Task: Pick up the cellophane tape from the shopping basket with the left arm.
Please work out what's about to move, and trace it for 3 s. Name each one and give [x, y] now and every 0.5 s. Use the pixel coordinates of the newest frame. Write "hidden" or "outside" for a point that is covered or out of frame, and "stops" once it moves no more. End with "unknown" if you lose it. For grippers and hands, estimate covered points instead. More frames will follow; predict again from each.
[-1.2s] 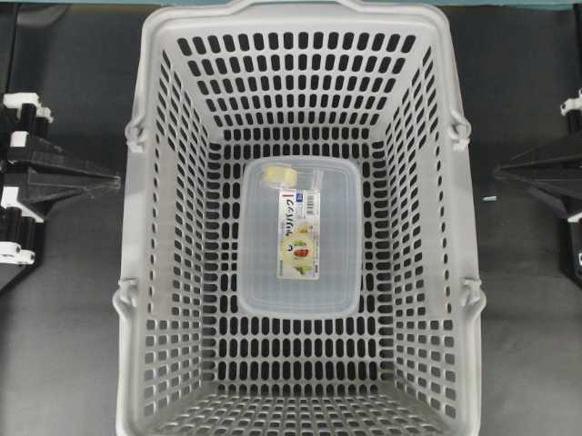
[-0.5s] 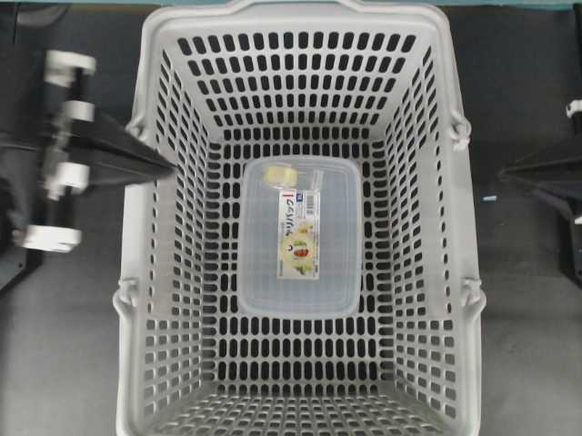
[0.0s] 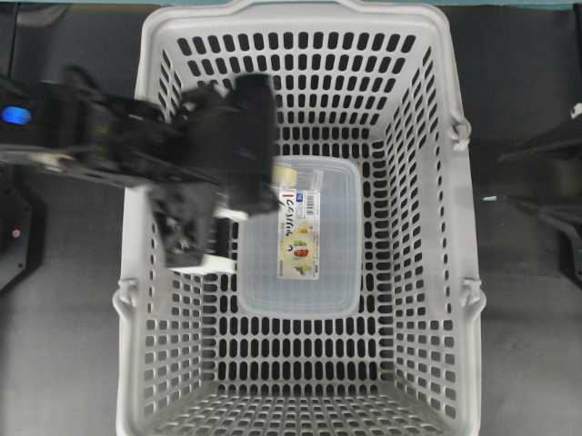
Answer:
robot's left gripper: [265, 200] [293, 229] [300, 248] [297, 250] [297, 249] [295, 228] [295, 226]

